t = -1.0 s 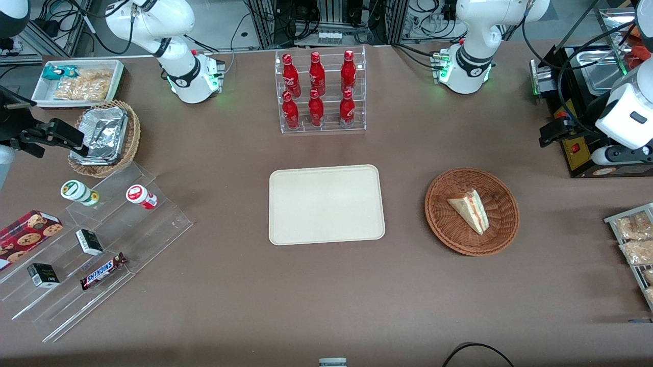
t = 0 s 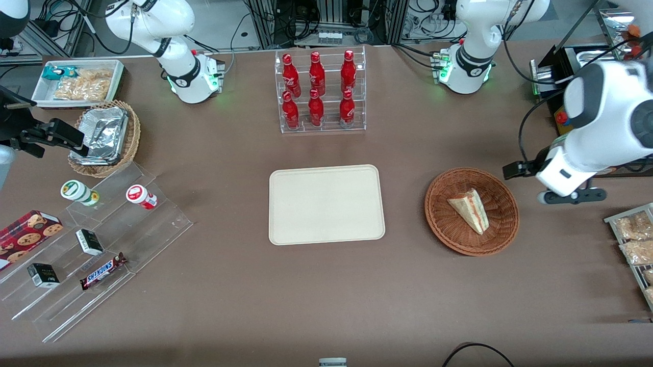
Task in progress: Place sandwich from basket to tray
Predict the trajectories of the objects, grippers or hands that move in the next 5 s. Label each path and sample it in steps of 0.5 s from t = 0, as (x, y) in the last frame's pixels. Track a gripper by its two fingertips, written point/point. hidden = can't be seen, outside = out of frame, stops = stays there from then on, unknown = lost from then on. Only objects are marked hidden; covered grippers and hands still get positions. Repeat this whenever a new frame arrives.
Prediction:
triangular sandwich: (469, 210) (469, 210) (469, 210) (469, 210) (471, 210) (471, 209) (445, 209) (399, 215) (353, 212) (333, 209) (330, 209)
gripper: (507, 177)/(540, 174) (475, 190)/(504, 184) (463, 205)/(484, 188) (461, 211)/(479, 194) (462, 210)/(474, 199) (473, 202)/(477, 198) (444, 198)/(448, 196) (397, 202)/(401, 201) (351, 201)/(355, 200) (326, 195)/(330, 195) (326, 199)/(332, 198)

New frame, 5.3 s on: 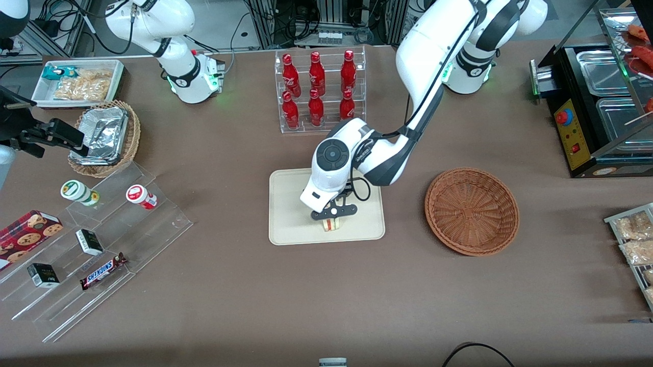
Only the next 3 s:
gripper: (318, 202)/(335, 199) (339, 205)/(368, 198) (403, 205)/(435, 196) (464, 188)/(498, 183) (500, 161)/(536, 157) (524, 150)/(563, 148) (543, 156)/(584, 154)

